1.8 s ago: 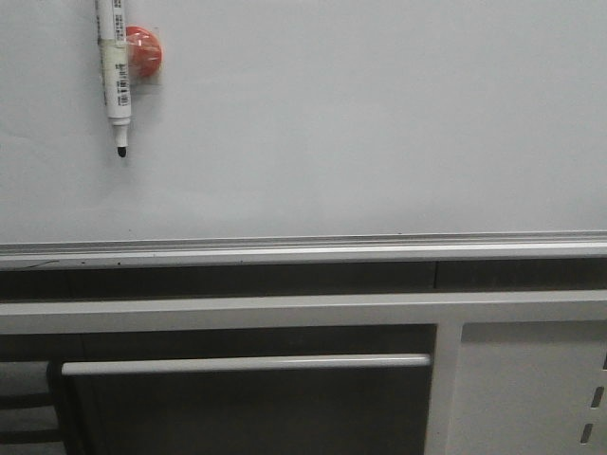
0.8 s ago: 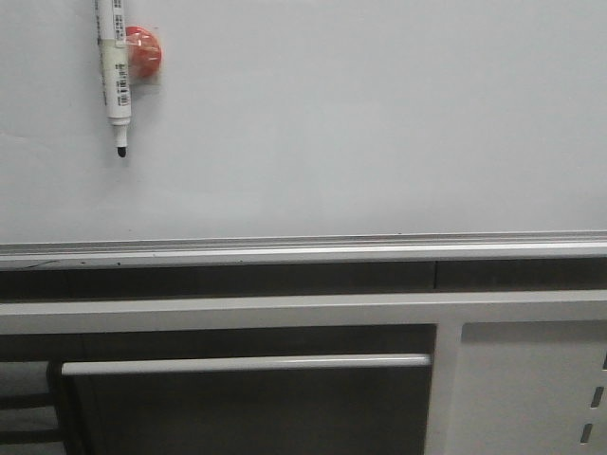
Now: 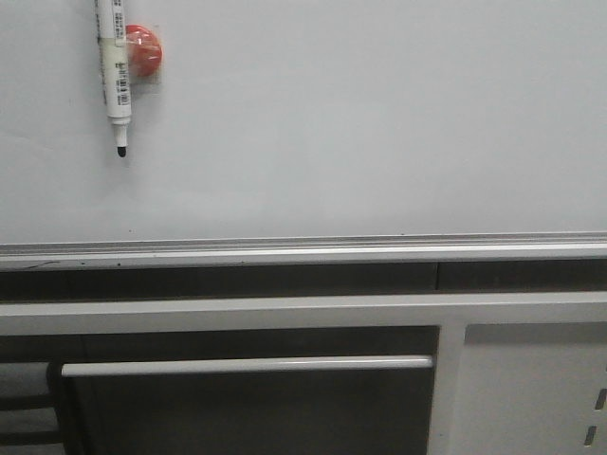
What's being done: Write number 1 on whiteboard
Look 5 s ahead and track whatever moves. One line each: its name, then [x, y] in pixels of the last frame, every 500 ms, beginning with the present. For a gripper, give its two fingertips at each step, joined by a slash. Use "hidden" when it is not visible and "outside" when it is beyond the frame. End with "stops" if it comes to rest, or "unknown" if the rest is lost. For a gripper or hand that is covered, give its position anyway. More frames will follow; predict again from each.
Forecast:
white marker with taped red magnet: [120, 57] [120, 57] [120, 57] [120, 57] [120, 57] [120, 57] [121, 57] [132, 58] [207, 94] [272, 128] [302, 143]
black gripper: outside outside [5, 9]/[0, 8] [63, 9]/[34, 8] [125, 62]/[80, 54] [145, 82]/[99, 73] [146, 68]/[104, 61] [148, 68]/[117, 63] [221, 122]/[191, 102] [278, 182]/[248, 148] [304, 204]/[275, 164]

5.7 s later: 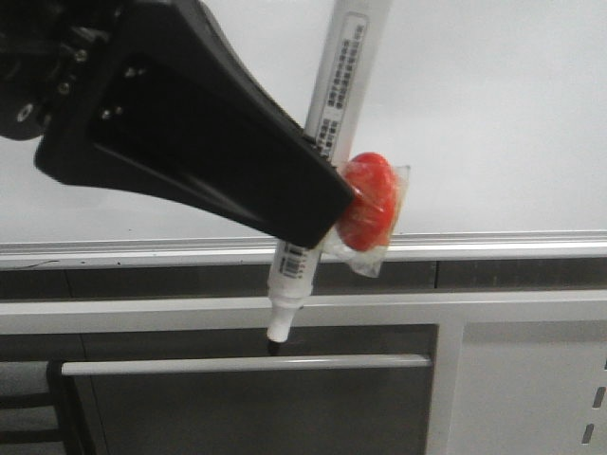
white marker with taped red magnet: [334, 157] [332, 157] [334, 159] [334, 161] [332, 152] [359, 169] [396, 130] [434, 73] [467, 56] [492, 95] [472, 54]
black gripper: [332, 222]/[305, 176] [332, 222]/[305, 176] [334, 224]/[306, 178] [335, 226]/[306, 180] [332, 214]/[304, 165] [330, 192]/[297, 131] outside outside outside outside outside

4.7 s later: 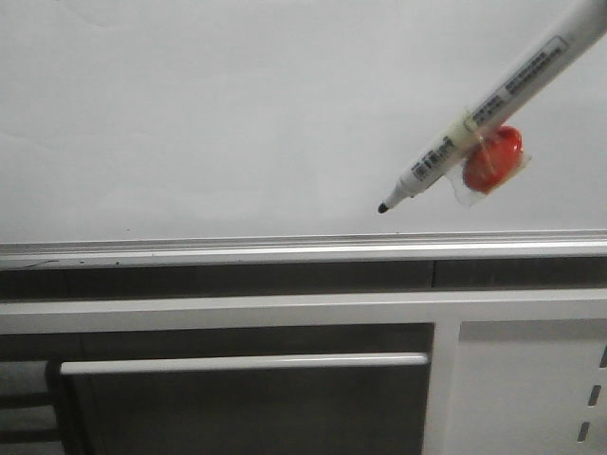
white marker with taped red magnet: [502, 111] [452, 16] [389, 10] [381, 9] [384, 26] [384, 33] [326, 27] [238, 32] [153, 33] [111, 40] [78, 45]

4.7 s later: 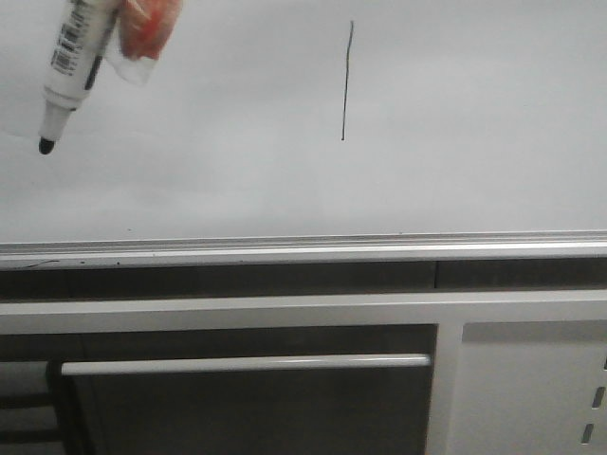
white marker with taped red magnet: [101, 44] [62, 47] [58, 50] [62, 53] [64, 55] [60, 45] [35, 30] [14, 32] [30, 45] [38, 44] [29, 43]
black gripper: outside [47, 4]/[27, 0] [56, 6]/[33, 0] [63, 8]/[39, 0] [66, 9]/[41, 0] [68, 9]/[43, 0] outside [27, 3]/[2, 2] [44, 32]/[14, 28] [52, 39]/[21, 34] [40, 43]/[11, 37]

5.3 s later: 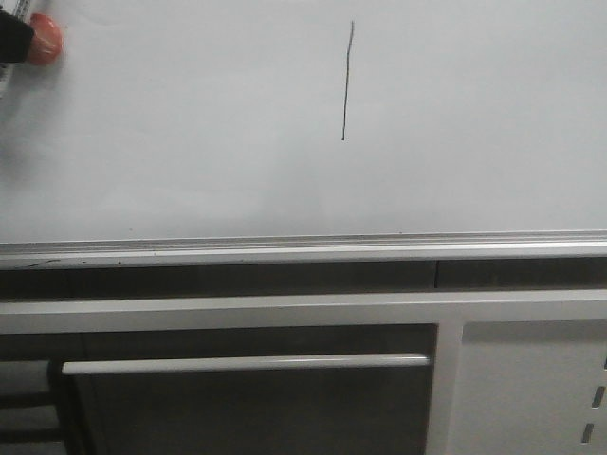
white marker with taped red magnet: [21, 42] [24, 36] [33, 36] [111, 47] [114, 47] [86, 45] [19, 39] [19, 27] [53, 30] [63, 35] [73, 39]
black gripper: [30, 46]/[3, 40] [32, 36]/[4, 31] [49, 27]/[19, 24] [126, 53]/[72, 66] [130, 50]/[81, 57] [101, 45]/[64, 40] [28, 50]/[2, 43] outside [71, 9]/[38, 8] [90, 15]/[45, 21] [108, 20]/[52, 35]

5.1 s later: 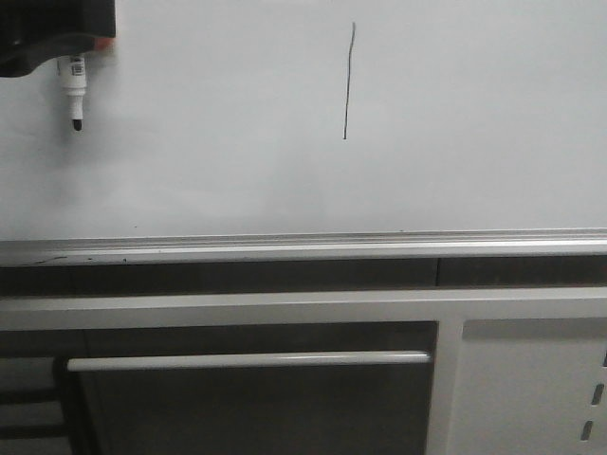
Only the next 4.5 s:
black gripper: [112, 21]/[53, 38] [114, 24]/[52, 50] [116, 30]/[54, 61] [116, 41]/[61, 65] [101, 25]/[41, 36] [97, 24]/[34, 23] outside outside outside outside

